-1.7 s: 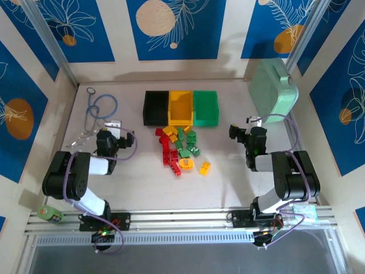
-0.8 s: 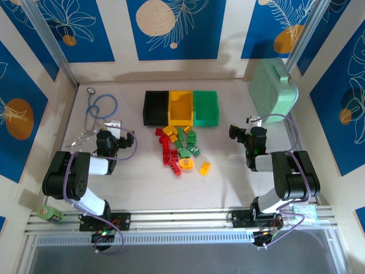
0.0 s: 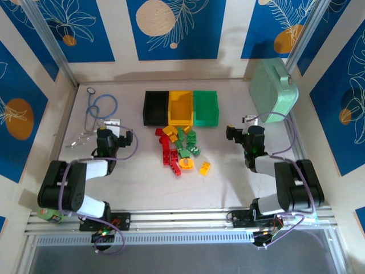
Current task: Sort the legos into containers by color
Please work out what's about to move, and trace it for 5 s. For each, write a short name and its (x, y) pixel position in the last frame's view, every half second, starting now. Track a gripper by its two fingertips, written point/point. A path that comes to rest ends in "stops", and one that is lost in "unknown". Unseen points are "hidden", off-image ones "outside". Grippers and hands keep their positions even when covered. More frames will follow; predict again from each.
red lego brick: (166, 147) (166, 147) (166, 147) (166, 147) (166, 147) (166, 148) (166, 148) (164, 146) (159, 123) (157, 111) (158, 110)
robot's left gripper: (108, 128)/(128, 130) (118, 120)/(137, 118) (138, 143)/(156, 144) (143, 150)/(159, 151) (154, 148)/(169, 147) (160, 143)/(172, 142) (162, 143)/(169, 143) (161, 141)/(166, 141) (155, 109)/(161, 109) (152, 103)/(158, 102) (145, 107)/(159, 106)
robot's right gripper: (232, 126)/(252, 126) (222, 116)/(241, 120) (215, 127)/(235, 129) (208, 134)/(227, 135) (205, 136)/(223, 137) (207, 137)/(224, 139) (207, 137)/(223, 138) (207, 137)/(223, 139) (207, 137)/(223, 139) (207, 141)/(223, 142) (205, 141)/(222, 143)

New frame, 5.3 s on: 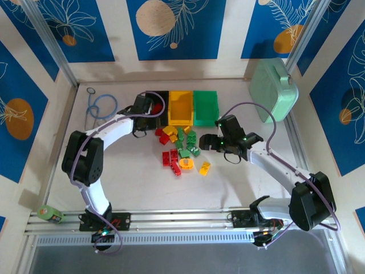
small red lego brick: (159, 132) (159, 132) (158, 133) (154, 137) (150, 141) hidden hidden hidden (157, 115) stops
robot's left gripper: (147, 125)/(157, 124) (152, 131)/(159, 130) (150, 132)/(156, 131) (139, 138)/(150, 135) (141, 140)/(152, 138) (144, 141)/(151, 140) (149, 128)/(154, 127) (153, 114)/(158, 113) (150, 110)/(162, 108) (145, 114)/(156, 113) (137, 136)/(148, 134)
robot's right gripper: (203, 143)/(219, 145) (202, 144)/(218, 145) (202, 144)/(218, 145) (199, 145)/(215, 146) (199, 144)/(215, 145) (199, 144)/(215, 144) (199, 144)/(215, 144) (202, 144)/(218, 145) (202, 144)/(218, 145) (201, 146)/(217, 147) (188, 155)/(206, 153)

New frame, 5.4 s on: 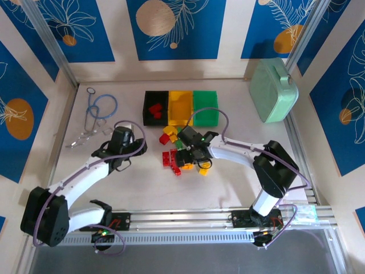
rounded yellow lego piece: (186, 164) (186, 164) (186, 164) (186, 164) (188, 165) hidden (181, 114) (179, 110) (179, 107) stops
robot's left gripper: (132, 146)/(143, 144) (130, 150)/(141, 147) (130, 151)/(140, 149) (130, 152)/(140, 150) (129, 154)/(139, 152) (130, 156)/(140, 155) (131, 161)/(141, 159) (130, 161)/(140, 159) (130, 160)/(140, 159) (141, 148)/(152, 148) (163, 128)/(173, 129)
robot's right gripper: (181, 162)/(198, 158) (182, 165)/(198, 162) (182, 165)/(198, 163) (183, 165)/(196, 163) (187, 165)/(199, 163) (182, 143)/(194, 142) (175, 119)/(187, 118) (172, 110)/(183, 109) (168, 113)/(187, 110) (171, 116)/(192, 112) (199, 147)/(219, 147)

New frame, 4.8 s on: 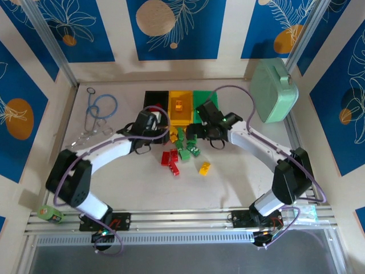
square yellow lego brick: (168, 131) hidden hidden hidden hidden hidden hidden hidden hidden hidden (182, 113)
robot's left gripper: (157, 135)/(167, 135) (164, 128)/(173, 129) (162, 129)/(172, 130) (162, 129)/(172, 131) (158, 134)/(168, 136) (159, 134)/(167, 135) (162, 122)/(169, 123) (171, 112)/(178, 113) (171, 108)/(184, 109) (164, 111)/(177, 112) (149, 131)/(163, 132)
robot's right gripper: (191, 134)/(212, 133) (203, 151)/(222, 152) (202, 150)/(222, 151) (201, 148)/(220, 150) (200, 149)/(219, 151) (202, 149)/(220, 152) (204, 151)/(222, 153) (207, 149)/(226, 153) (208, 149)/(226, 153) (206, 152)/(224, 155) (196, 149)/(211, 149)

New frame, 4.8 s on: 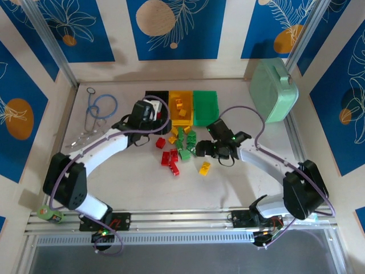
green lego brick: (194, 150) (194, 150) (194, 150) (194, 150) (194, 150) (194, 150) (193, 151) (197, 139) (207, 114) stops
robot's left gripper: (156, 123)/(169, 124) (142, 136)/(156, 137) (138, 141)/(151, 142) (138, 141)/(151, 142) (138, 142)/(151, 143) (137, 143)/(150, 143) (137, 143)/(149, 143) (137, 143)/(149, 143) (134, 147)/(147, 148) (136, 151)/(148, 152) (145, 151)/(157, 152)
robot's right gripper: (201, 152)/(217, 153) (192, 149)/(205, 147) (191, 151)/(202, 149) (191, 152)/(199, 149) (191, 152)/(199, 149) (191, 152)/(198, 149) (192, 151)/(197, 149) (196, 139)/(202, 137) (205, 113)/(210, 113) (201, 105)/(214, 103) (196, 122)/(209, 119)

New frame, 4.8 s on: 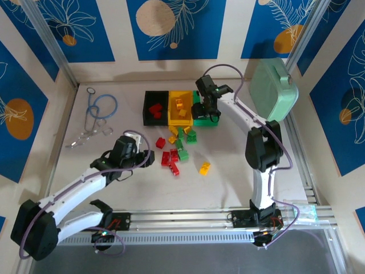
square red lego brick: (161, 143) (161, 143) hidden hidden hidden hidden hidden hidden hidden (152, 118) (152, 118)
long yellow lego brick: (205, 168) (205, 168) (205, 168) (205, 168) (205, 168) (205, 168) (205, 168) (205, 168) hidden hidden (184, 106)
robot's left gripper: (140, 154)/(152, 154) (151, 144)/(163, 145) (155, 142)/(167, 143) (156, 143)/(163, 144) (150, 119)/(156, 119) (150, 113)/(156, 113) (145, 113)/(158, 112) (139, 123)/(152, 122) (135, 134)/(148, 133) (137, 155)/(149, 154) (137, 165)/(149, 164)
robot's right gripper: (198, 116)/(211, 113) (202, 137)/(216, 135) (207, 149)/(220, 149) (207, 153)/(221, 153) (199, 159)/(212, 159) (198, 161)/(212, 160) (198, 163)/(216, 162) (199, 168)/(215, 168) (199, 169)/(206, 168) (188, 134)/(194, 133) (182, 108)/(189, 107)

